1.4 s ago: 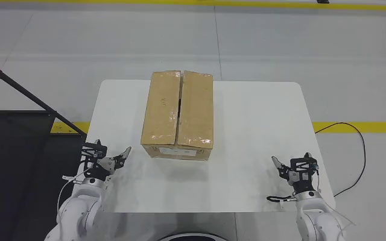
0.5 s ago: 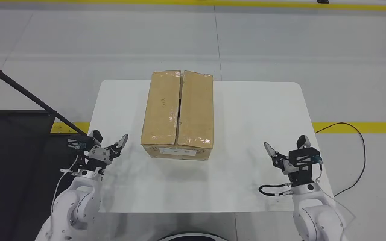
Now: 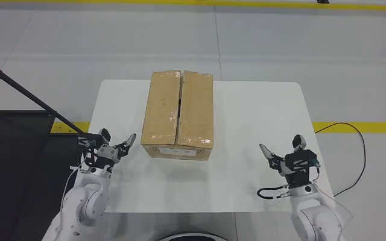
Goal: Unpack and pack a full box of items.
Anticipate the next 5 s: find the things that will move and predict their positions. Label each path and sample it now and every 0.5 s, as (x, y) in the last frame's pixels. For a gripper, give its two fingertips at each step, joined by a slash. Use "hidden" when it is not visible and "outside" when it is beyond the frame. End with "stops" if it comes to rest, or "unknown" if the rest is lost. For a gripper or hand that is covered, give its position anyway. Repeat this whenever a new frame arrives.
brown cardboard box: (179, 116) (184, 116) (190, 117) (195, 118) (197, 118) (199, 118) stops
robot's left gripper: (101, 130)/(136, 135) (115, 130)/(148, 135) (130, 130)/(162, 138) (151, 132)/(181, 147) (151, 137)/(180, 157) (164, 137)/(192, 160) (174, 137)/(202, 161) (114, 125)/(146, 136) (102, 110)/(133, 117) (113, 90)/(145, 98) (125, 88)/(155, 99)
robot's right gripper: (257, 146)/(298, 135) (249, 154)/(290, 136) (245, 155)/(285, 135) (245, 153)/(286, 134) (243, 153)/(283, 134) (246, 154)/(286, 135) (247, 154)/(286, 136) (242, 154)/(277, 136) (222, 162)/(258, 137) (214, 172)/(253, 149) (202, 170)/(239, 150)

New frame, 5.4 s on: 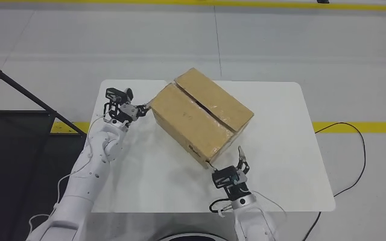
brown cardboard box: (201, 117) (202, 116) (205, 118) (207, 121) (210, 124) (211, 124) (212, 124) (214, 125) stops
robot's left gripper: (127, 89)/(156, 101) (131, 92)/(159, 106) (135, 95)/(162, 112) (137, 103)/(164, 123) (141, 114)/(167, 137) (144, 119)/(170, 142) (142, 117)/(170, 134) (152, 122)/(178, 145) (129, 114)/(160, 130) (131, 97)/(163, 112) (116, 94)/(152, 104)
robot's right gripper: (203, 162)/(241, 146) (213, 159)/(252, 146) (222, 163)/(260, 145) (238, 158)/(275, 140) (240, 156)/(278, 138) (240, 157)/(278, 138) (243, 157)/(282, 140) stops

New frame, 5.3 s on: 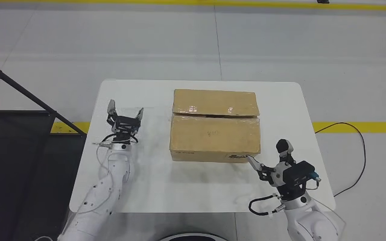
robot's left gripper: (106, 100)/(144, 109) (99, 118)/(138, 127) (109, 132)/(144, 142) (100, 134)/(141, 147) (84, 132)/(125, 145) (90, 129)/(128, 142) (95, 119)/(124, 127) (98, 121)/(124, 129) (100, 121)/(127, 130) (125, 127)/(150, 147) (149, 145)/(172, 174)
robot's right gripper: (244, 157)/(282, 139) (244, 157)/(282, 139) (244, 157)/(282, 139) (244, 157)/(282, 139) (255, 140)/(276, 125) (259, 135)/(276, 122) (274, 114)/(267, 117) (271, 116)/(259, 121) (290, 123)/(261, 125) (290, 165)/(257, 156) (268, 174)/(248, 164)

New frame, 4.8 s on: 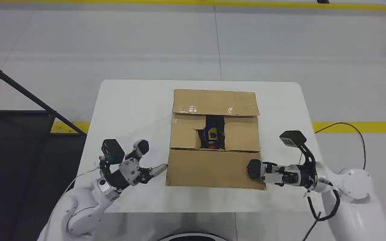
robot's left gripper: (144, 140)/(168, 168) (150, 146)/(172, 174) (150, 146)/(172, 174) (150, 146)/(172, 174) (150, 146)/(172, 174) (150, 146)/(172, 174) (144, 140)/(167, 167) (116, 131)/(142, 147) (116, 134)/(141, 150) (106, 134)/(132, 148) (78, 140)/(105, 147)
robot's right gripper: (265, 178)/(247, 167) (282, 148)/(254, 148) (267, 118)/(245, 132) (258, 95)/(243, 117) (257, 64)/(245, 85) (244, 55)/(242, 79) (238, 54)/(231, 78) (208, 97)/(211, 119) (198, 95)/(199, 116) (178, 86)/(179, 104) (149, 97)/(160, 110)

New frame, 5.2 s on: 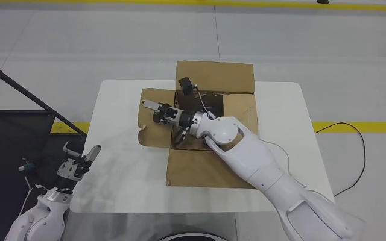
robot's left gripper: (73, 142)/(99, 148) (71, 138)/(97, 145) (79, 110)/(106, 127) (153, 93)/(177, 117) (174, 92)/(199, 116) (209, 109)/(235, 122) (216, 123)/(246, 127) (222, 126)/(250, 128) (225, 123)/(252, 123) (244, 113)/(275, 115) (262, 116)/(298, 120)
robot's right gripper: (143, 101)/(155, 113) (146, 97)/(155, 109) (192, 111)/(189, 113) (271, 137)/(250, 126) (282, 137)/(260, 128) (295, 134)/(269, 125) (307, 134)/(278, 127) (308, 135)/(278, 128) (306, 137)/(277, 130) (318, 137)/(285, 129) (343, 139)/(303, 129)

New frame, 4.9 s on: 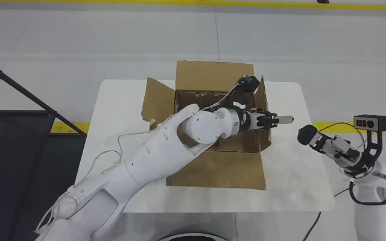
brown cardboard box: (215, 125) (215, 125) (215, 125) (215, 125) (215, 125) (215, 125) (215, 125) (212, 125) (204, 123) stops
blue and yellow spray can: (209, 128) (209, 128) (209, 128) (209, 128) (209, 128) (209, 128) (209, 128) (208, 127) (203, 126) (200, 126) (200, 126)
white ring: hidden hidden hidden hidden (195, 131) (195, 131) (195, 131) (193, 130) (187, 129) stops
round metal flange: hidden hidden hidden hidden (225, 131) (225, 131) (225, 131) (223, 131) (217, 131) stops
robot's left gripper: (260, 115)/(295, 120) (267, 118)/(303, 120) (270, 123)/(308, 125) (258, 88)/(295, 84) (173, 86)/(195, 82) (111, 91)/(111, 96) (102, 91)/(96, 97) (102, 91)/(96, 97) (102, 91)/(96, 97) (98, 93)/(91, 96) (83, 103)/(71, 100)
robot's right gripper: (337, 138)/(299, 129) outside/(335, 123) outside/(334, 123) (361, 136)/(312, 119) (297, 114)/(278, 110) (279, 107)/(278, 112) (266, 113)/(270, 121) (253, 115)/(259, 124) (244, 115)/(250, 123) (228, 106)/(243, 106) (178, 111)/(203, 111)

